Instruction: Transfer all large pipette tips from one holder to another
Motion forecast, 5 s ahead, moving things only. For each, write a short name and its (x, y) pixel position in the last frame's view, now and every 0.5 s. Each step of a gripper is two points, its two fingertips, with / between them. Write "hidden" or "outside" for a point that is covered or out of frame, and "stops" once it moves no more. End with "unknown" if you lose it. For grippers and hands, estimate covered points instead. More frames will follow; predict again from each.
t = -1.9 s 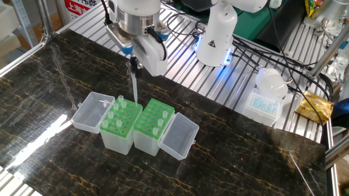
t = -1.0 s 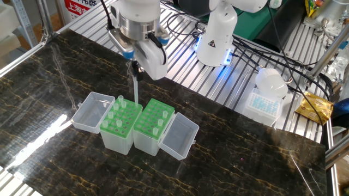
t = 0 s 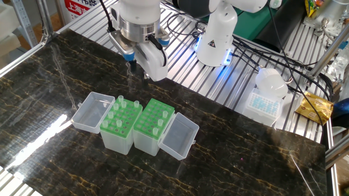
gripper: (139, 79)/(140, 80) (139, 79)/(140, 80) (135, 72)/(150, 90) (143, 76)/(157, 95) (152, 82)/(166, 101) (157, 87)/(170, 106) (159, 92)/(172, 111) (161, 98)/(175, 118) (160, 102)/(175, 121) (160, 105)/(174, 124) (160, 106)/(174, 125)

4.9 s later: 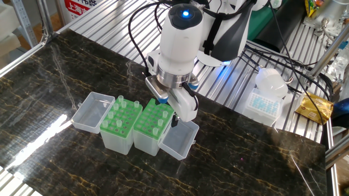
large clear pipette tip: (165, 125) (165, 125) (165, 125) (165, 125) (165, 125) (165, 125) (165, 125) (168, 121) (168, 114) (168, 108) (167, 102)
gripper: (160, 106)/(174, 125) (160, 106)/(174, 125) (160, 106)/(175, 125) (160, 106)/(175, 125) (160, 106)/(175, 125) (160, 106)/(175, 125) (167, 114)/(168, 116) (171, 109)/(172, 111) (172, 103)/(173, 105) (171, 97)/(172, 99) (169, 90)/(170, 92)

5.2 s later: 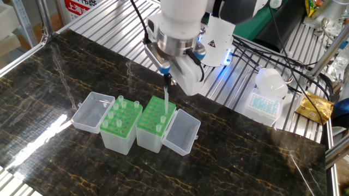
large clear pipette tip: (166, 100) (165, 96) (163, 95) (158, 92) (149, 93) (144, 94) (135, 95) (133, 96) (130, 96) stops
gripper: (169, 90)/(170, 91) (167, 85)/(168, 87) (164, 82)/(166, 83) (162, 80)/(163, 81) (150, 81)/(152, 83) (147, 82)/(149, 84) (136, 83)/(138, 85) (134, 84)/(136, 86) (132, 85)/(133, 87) stops

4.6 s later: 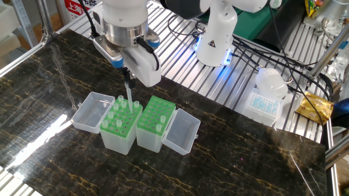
large clear pipette tip: (129, 96) (130, 98) (131, 100) (132, 101) (134, 112) (135, 121) stops
gripper: (130, 85)/(131, 86) (131, 85)/(132, 86) (133, 88)/(134, 90) (134, 90)/(135, 92) (134, 90)/(135, 92) (134, 90)/(135, 92) (128, 84)/(142, 99) (135, 84)/(151, 104) (140, 87)/(156, 107) (150, 95)/(166, 115) (156, 100)/(171, 119)

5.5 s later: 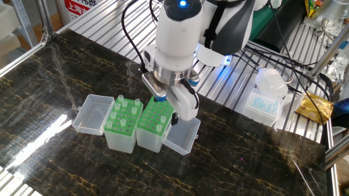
large clear pipette tip: (163, 130) (163, 130) (163, 130) (163, 130) (163, 130) (163, 130) (163, 130) (163, 130) (163, 128) (164, 124) (164, 118)
gripper: (159, 102)/(174, 122) (158, 106)/(174, 125) (158, 109)/(174, 128) (158, 111)/(174, 130) (158, 111)/(174, 130) (158, 111)/(174, 130) (158, 111)/(174, 130) (158, 111)/(174, 130) (165, 119)/(166, 120) (168, 113)/(169, 115) (168, 107)/(169, 108)

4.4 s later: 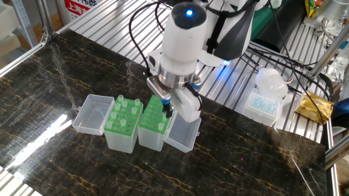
large clear pipette tip: (164, 125) (164, 119) (164, 113) (164, 108) (163, 102) (162, 97) (157, 98) (152, 99) (143, 103) (139, 105) (134, 105)
gripper: (167, 116)/(168, 117) (168, 108)/(169, 110) (168, 104)/(169, 105) (167, 96)/(168, 98) (166, 91)/(167, 93) (165, 85)/(166, 87) (162, 83)/(163, 85) (155, 87)/(156, 88) (146, 90)/(148, 92) (140, 92)/(142, 94) (136, 93)/(137, 94)

